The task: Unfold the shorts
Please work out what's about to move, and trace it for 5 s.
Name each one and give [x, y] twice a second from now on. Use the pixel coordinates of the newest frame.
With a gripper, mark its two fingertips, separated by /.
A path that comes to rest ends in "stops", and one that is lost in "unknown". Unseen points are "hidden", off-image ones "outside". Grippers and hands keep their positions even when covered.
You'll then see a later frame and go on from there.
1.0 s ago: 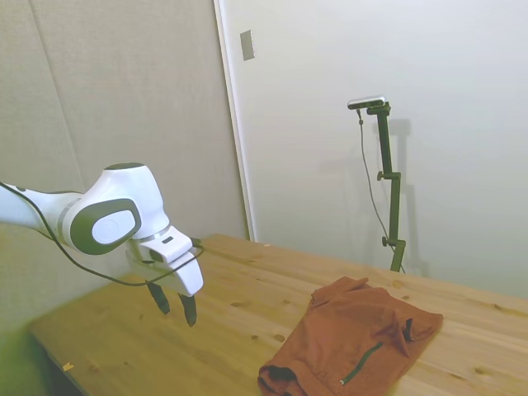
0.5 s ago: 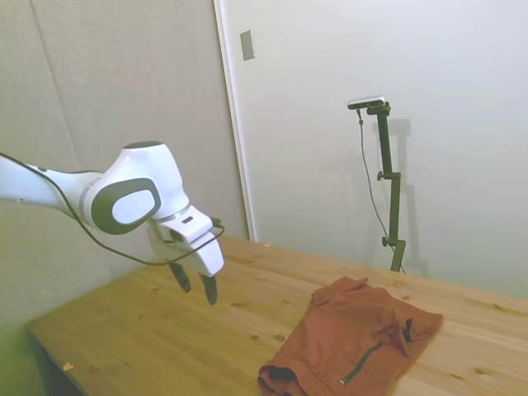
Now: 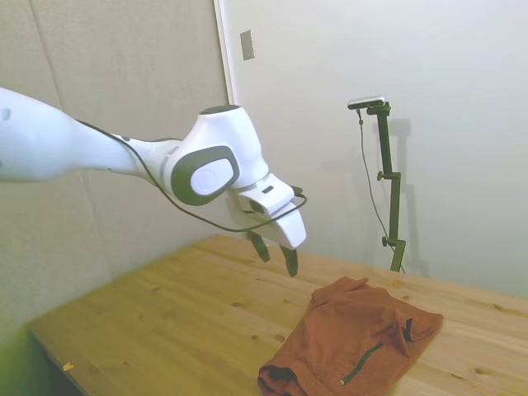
rust-orange shorts: [348, 340] [348, 340] [348, 340] [348, 340] [348, 340] [348, 340] [348, 339] [348, 337] [347, 332] [341, 323] [327, 311]
gripper: [298, 273]/[273, 259] [358, 273]/[333, 256] [416, 308]/[391, 283] [417, 329]/[395, 301] [414, 338]/[393, 309] [407, 333]/[392, 312] [401, 327]/[394, 317] [399, 305]/[399, 304] [343, 251]/[343, 251] [303, 233]/[303, 233] [260, 225]/[260, 225]

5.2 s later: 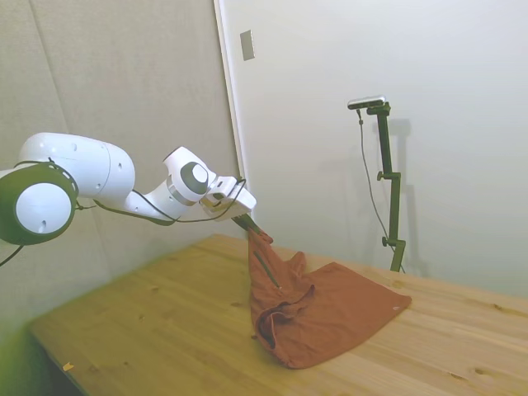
rust-orange shorts: [322, 306] [322, 307] [322, 307] [322, 308] [322, 308] [322, 308] [322, 308] [321, 307] [319, 307] [308, 306] [287, 311]
gripper: [258, 230]/[258, 230] [248, 230]/[243, 231] [274, 227]/[262, 230] [303, 254]/[278, 254] [316, 276]/[289, 276] [319, 287]/[291, 286] [317, 289]/[291, 288] [308, 286]/[296, 285] [292, 274]/[291, 274] [236, 258]/[236, 258] [193, 294]/[193, 294]

